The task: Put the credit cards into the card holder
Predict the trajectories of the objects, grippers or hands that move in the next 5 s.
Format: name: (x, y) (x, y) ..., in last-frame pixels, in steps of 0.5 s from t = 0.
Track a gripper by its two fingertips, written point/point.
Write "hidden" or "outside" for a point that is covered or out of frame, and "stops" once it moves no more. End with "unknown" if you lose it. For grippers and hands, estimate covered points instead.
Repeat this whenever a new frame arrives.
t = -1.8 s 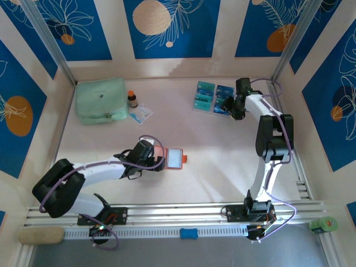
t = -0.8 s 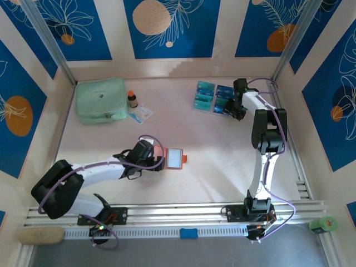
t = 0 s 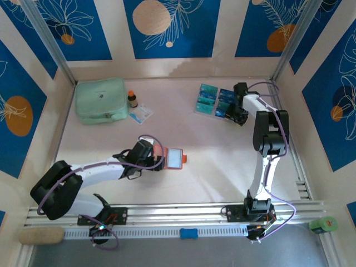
clear stand with blue and teal cards: (215, 102) (217, 111) (218, 114) (219, 117) stops
blue credit card: (222, 114) (224, 123) (225, 127) (227, 130) (227, 132) (226, 131) stops
robot's right gripper: (230, 119)/(238, 123) (231, 129)/(240, 133) (227, 135)/(237, 139) (200, 129)/(208, 131) (192, 130)/(199, 133) (191, 123)/(197, 125) (208, 117)/(215, 117) (217, 126)/(224, 124) (223, 125)/(230, 123) (223, 129)/(231, 127) (223, 130)/(228, 128)

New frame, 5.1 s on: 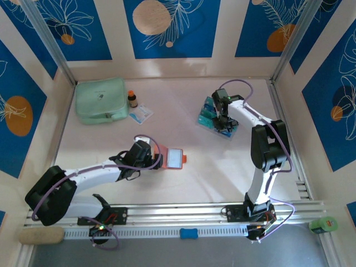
clear stand with blue and teal cards: (220, 118) (219, 118) (219, 118) (224, 118) (227, 119) stops
blue credit card: (224, 131) (220, 130) (219, 130) (219, 130) (219, 129) (217, 128) (212, 120) (198, 126) (187, 143) (180, 147) (174, 151)
robot's left gripper: (140, 156)/(159, 158) (140, 156)/(159, 158) (140, 156)/(159, 158) (141, 156)/(159, 158) (141, 156)/(159, 158) (141, 156)/(159, 158) (142, 150)/(161, 151) (143, 139)/(162, 145) (141, 143)/(160, 150) (137, 150)/(156, 156) (135, 155)/(154, 160)
robot's right gripper: (222, 131)/(227, 129) (218, 133)/(222, 131) (220, 134)/(224, 132) (222, 133)/(224, 132) (221, 132)/(224, 131) (222, 131)/(222, 131) (215, 118)/(215, 118) (202, 126)/(202, 126) (191, 143)/(191, 143) (181, 148)/(181, 148) (177, 150)/(177, 150)

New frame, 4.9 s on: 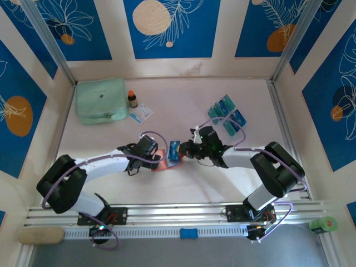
blue credit card: (174, 151) (172, 152) (170, 155) (168, 156) (168, 157) (167, 158) (167, 158) (165, 158) (165, 159) stops
robot's right gripper: (178, 149)/(178, 150) (176, 152)/(176, 152) (174, 153)/(174, 153) (172, 155)/(172, 155) (171, 155)/(171, 156) (171, 156)/(171, 157) (171, 157)/(171, 157) (169, 158)/(169, 158) (168, 156)/(173, 157) (167, 155)/(168, 155) (166, 158)/(166, 158)

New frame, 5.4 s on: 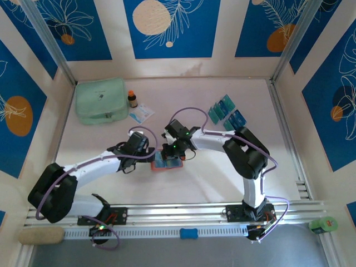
robot's left gripper: (130, 152)/(150, 153) (130, 158)/(149, 158) (130, 159)/(149, 159) (127, 158)/(146, 157) (126, 158)/(145, 157) (126, 158)/(146, 156) (126, 157)/(145, 155) (126, 157)/(145, 155) (125, 158)/(144, 157) (122, 153)/(142, 151) (124, 145)/(144, 142)
robot's right gripper: (164, 158)/(165, 158) (166, 156)/(166, 156) (166, 159)/(166, 159) (164, 160)/(165, 160) (162, 160)/(162, 160) (162, 160)/(163, 160) (164, 153)/(164, 153) (164, 156)/(164, 156) (162, 157)/(163, 157) (165, 150)/(166, 150) (181, 150)/(187, 150)

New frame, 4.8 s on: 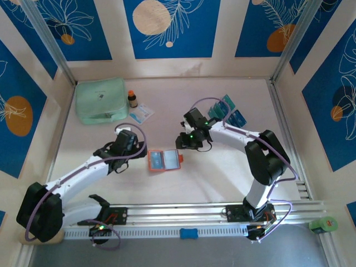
robot's left gripper: (121, 149)/(141, 147) (131, 145)/(150, 143) (142, 147)/(161, 147) (151, 148)/(170, 149) (153, 150)/(171, 152) (152, 152)/(171, 154) (151, 154)/(170, 156) (150, 157)/(165, 159) stops
robot's right gripper: (178, 147)/(184, 147) (181, 153)/(186, 153) (188, 156)/(188, 156) (187, 151)/(189, 151) (180, 150)/(180, 150) (179, 152)/(179, 152) (175, 154)/(175, 154) (175, 154)/(175, 154) (174, 155)/(177, 155) (172, 155)/(175, 155) (169, 154)/(171, 155)

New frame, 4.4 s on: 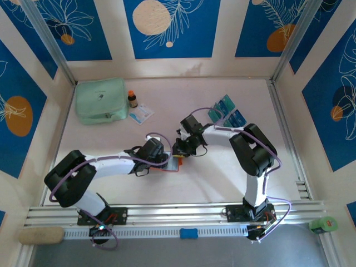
blue credit card: (156, 160) (156, 160) (156, 160) (156, 160) (156, 160) hidden hidden hidden (164, 159) stops
red card holder: (164, 161) (164, 161) (164, 161) (164, 161) (164, 161) (164, 161) (164, 161) (164, 161) (172, 160) stops
robot's left gripper: (150, 157)/(164, 159) (150, 156)/(164, 158) (143, 151)/(161, 152) (137, 150)/(155, 150) (136, 152)/(154, 152) (137, 157)/(155, 158) (138, 155)/(156, 156) (138, 155)/(156, 156) (138, 154)/(157, 156) (139, 153)/(158, 154) (141, 150)/(160, 151)
robot's right gripper: (173, 155)/(176, 156) (170, 155)/(172, 155) (163, 150)/(169, 152) (152, 149)/(159, 151) (151, 150)/(158, 152) (158, 142)/(164, 146) (176, 153)/(184, 154) (185, 157)/(185, 157) (190, 155)/(194, 155) (207, 131)/(213, 131) (219, 121)/(227, 121)

